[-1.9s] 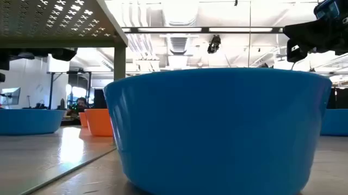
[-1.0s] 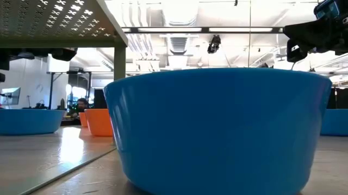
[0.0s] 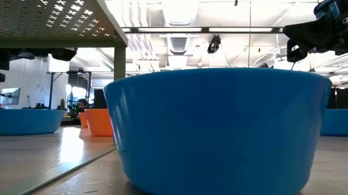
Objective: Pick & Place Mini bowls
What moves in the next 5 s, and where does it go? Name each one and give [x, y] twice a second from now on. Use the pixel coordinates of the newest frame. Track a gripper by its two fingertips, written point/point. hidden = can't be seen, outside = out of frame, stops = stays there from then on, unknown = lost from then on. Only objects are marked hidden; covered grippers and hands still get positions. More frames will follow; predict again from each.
robot's left gripper: [75, 39]/[75, 39] [75, 39]/[75, 39] [75, 39]/[75, 39] [75, 39]/[75, 39] [76, 33]/[76, 33] [90, 18]/[90, 18] [99, 29]/[99, 29] [106, 24]/[106, 24] [98, 48]/[98, 48] [94, 58]/[94, 58] [92, 64]/[92, 64]

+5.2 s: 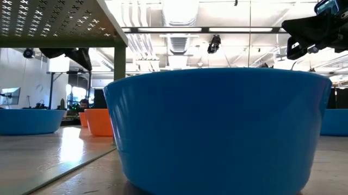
small orange bowl: [97, 120] [97, 120] [97, 120] [97, 120] [97, 120] [98, 120] [99, 120] [99, 120] [100, 119] [100, 118] [104, 110]
robot's left gripper: [89, 67]/[89, 67] [84, 70]/[85, 70] [82, 73]/[85, 72] [77, 85]/[82, 85] [77, 99]/[83, 99] [77, 109]/[83, 108] [80, 103]/[86, 102] [82, 106]/[88, 105] [82, 112]/[88, 110] [80, 115]/[83, 114] [87, 110]/[87, 110]

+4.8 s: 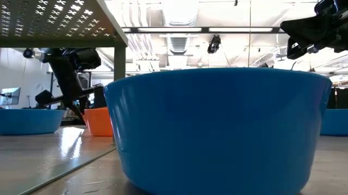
small orange bowl: [101, 117] [109, 100] [102, 59] [77, 18] hidden hidden hidden hidden hidden hidden hidden
robot's left gripper: [82, 115]/[82, 115] [91, 93]/[91, 93] [86, 56]/[86, 56] [67, 25]/[67, 25] [53, 5]/[53, 5] outside outside outside outside outside outside

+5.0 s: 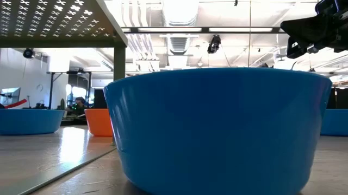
robot's left gripper: outside outside outside outside outside [28, 27]/[34, 23] [50, 68]/[56, 66] [54, 98]/[61, 96] [51, 106]/[58, 104] [45, 103]/[52, 101] [53, 95]/[58, 92]

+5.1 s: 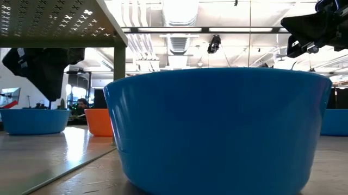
small blue bowl: [35, 121] [35, 121] [33, 121] [28, 119] [44, 78] [54, 42] [61, 15] hidden hidden hidden hidden
robot's left gripper: [53, 97]/[58, 95] [58, 102]/[63, 100] [52, 115]/[57, 114] [42, 118]/[42, 118] [65, 64]/[65, 64] outside outside outside outside outside outside

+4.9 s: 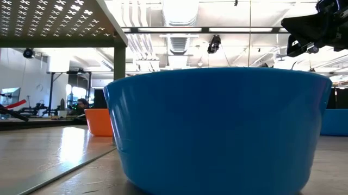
robot's left gripper: outside outside outside outside outside outside outside outside [123, 1]/[128, 0] [101, 14]/[105, 13] [95, 17]/[98, 16]
robot's right gripper: [283, 21]/[283, 21] [283, 21]/[283, 21] [283, 22]/[283, 22] [283, 21]/[283, 21] [283, 21]/[283, 21] [283, 20]/[283, 20] [276, 17]/[276, 17] [272, 7]/[272, 7] outside [227, 26]/[227, 26] [201, 43]/[204, 47]

